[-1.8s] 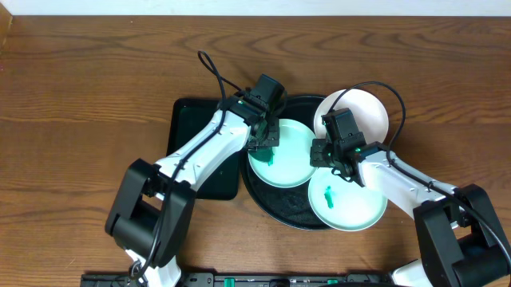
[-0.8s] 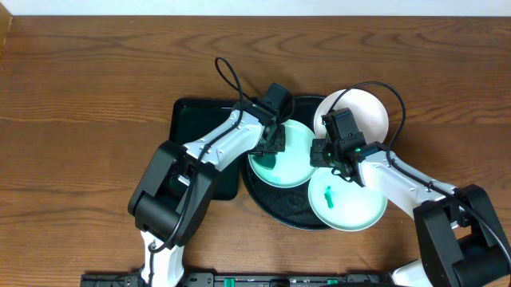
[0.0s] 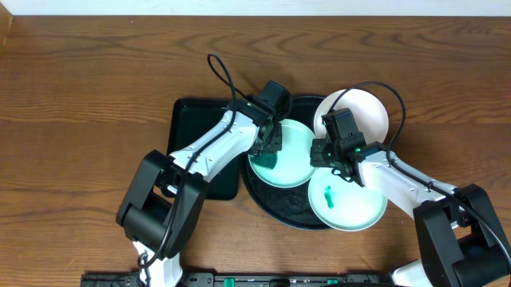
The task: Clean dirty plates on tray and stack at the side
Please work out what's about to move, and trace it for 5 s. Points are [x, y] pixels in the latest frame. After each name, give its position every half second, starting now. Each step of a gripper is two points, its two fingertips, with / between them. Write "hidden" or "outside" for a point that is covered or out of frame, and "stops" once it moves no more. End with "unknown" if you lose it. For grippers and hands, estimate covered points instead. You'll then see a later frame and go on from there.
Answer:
green sponge: [265, 157] [265, 158] [266, 159] [266, 160] [267, 159] [271, 160] [267, 161] [263, 161] [265, 160] [275, 162] [279, 150]
robot's left gripper: [258, 145]/[268, 145] [255, 149]/[267, 149] [263, 149]/[265, 149] [264, 150]/[266, 150] [267, 151]/[269, 151] [272, 151]/[274, 151] [265, 136]/[267, 136] [261, 150]/[263, 150] [266, 152]/[268, 151] [278, 154]/[279, 154] [285, 139]/[287, 138]

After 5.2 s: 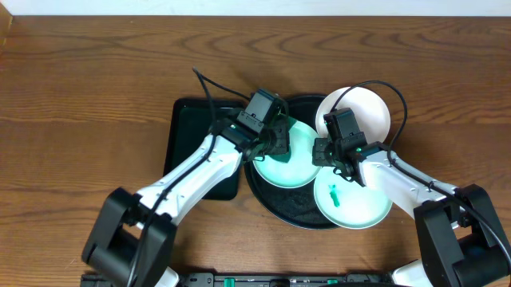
green sponge: [281, 146] [274, 154] [271, 159] [277, 159] [282, 153] [274, 154] [272, 158] [276, 159] [282, 160] [279, 155] [275, 158]
robot's left gripper: [279, 140]/[281, 140] [265, 146]/[267, 146] [270, 149]/[271, 149] [279, 151]/[281, 151] [284, 142]/[286, 142] [270, 142]/[273, 142] [271, 147]/[274, 148] [276, 151]/[279, 151] [292, 156]/[294, 156] [276, 148]/[278, 148] [274, 147]/[275, 147]

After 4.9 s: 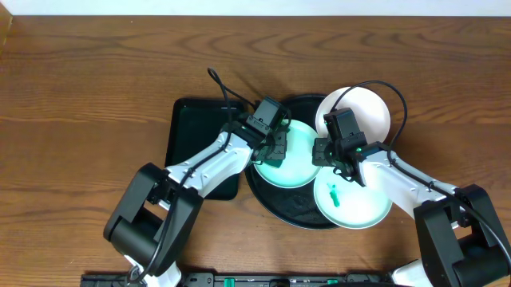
green sponge: [273, 157] [282, 163] [281, 162] [274, 155] [275, 156] [285, 162] [291, 168] [286, 171] [271, 168] [269, 158] [259, 150]
mint plate with green smear: [353, 193] [353, 193] [353, 193] [353, 193] [353, 193] [353, 193] [353, 193] [352, 193] [347, 195] stops
robot's left gripper: [273, 146]/[274, 146] [284, 156]/[285, 156] [281, 151]/[283, 152] [274, 140]/[276, 140] [275, 144]/[276, 144] [288, 151]/[290, 151] [295, 161]/[297, 161] [284, 166]/[285, 166] [263, 154]/[264, 154] [259, 147]/[260, 147] [267, 129]/[268, 129]

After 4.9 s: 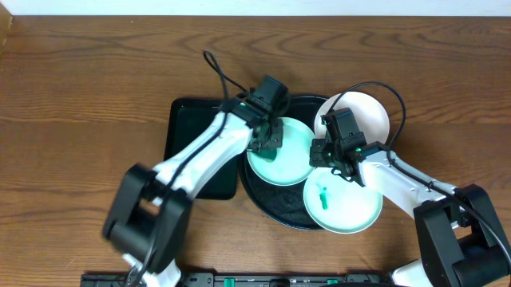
green sponge: [267, 150] [226, 153] [194, 157] [191, 165] [190, 166] stops
robot's left gripper: [266, 137]/[268, 137] [220, 126]/[222, 126] [191, 146]/[193, 146] [189, 155]/[190, 154] [188, 153]/[189, 153] [187, 153]/[189, 153] [187, 153]/[189, 153] [186, 154]/[190, 154] [185, 154]/[190, 154] [183, 155]/[193, 153] [180, 154]/[195, 153]

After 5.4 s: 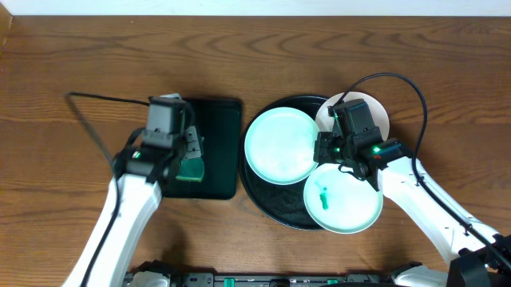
mint green plate: [283, 146] [277, 131] [255, 118] [238, 109] [224, 100] [214, 89] [202, 79] [192, 70] [194, 73] [197, 72] [217, 84]
robot's left gripper: [168, 137]/[192, 133] [157, 133]/[190, 126] stops
robot's right gripper: [319, 145]/[319, 145] [319, 141]/[319, 141] [289, 114]/[289, 114] [260, 107]/[260, 107] [257, 89]/[257, 89] [251, 79]/[251, 79] [237, 68]/[237, 68] [227, 65]/[227, 65] [226, 68]/[226, 68] [228, 68]/[228, 68] [238, 84]/[238, 84]

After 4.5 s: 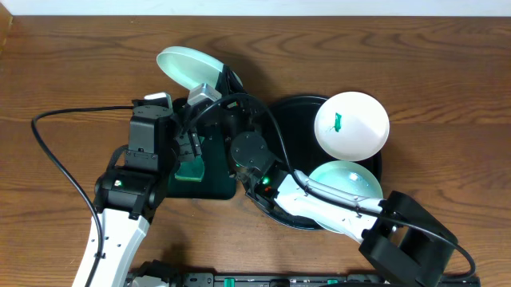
mint green plate: [197, 72] [217, 84] [228, 91] [266, 85] [358, 75] [420, 94] [434, 119] [434, 137] [428, 141] [424, 141] [422, 141]
robot's right gripper: [228, 68]/[228, 68] [238, 84]/[238, 84] [258, 82]/[258, 82] [301, 66]/[301, 66] [401, 85]/[401, 85] [469, 114]/[469, 114] [465, 145]/[465, 145] [459, 164]/[459, 164] [451, 169]/[451, 169] [446, 169]/[446, 169] [438, 161]/[446, 174]

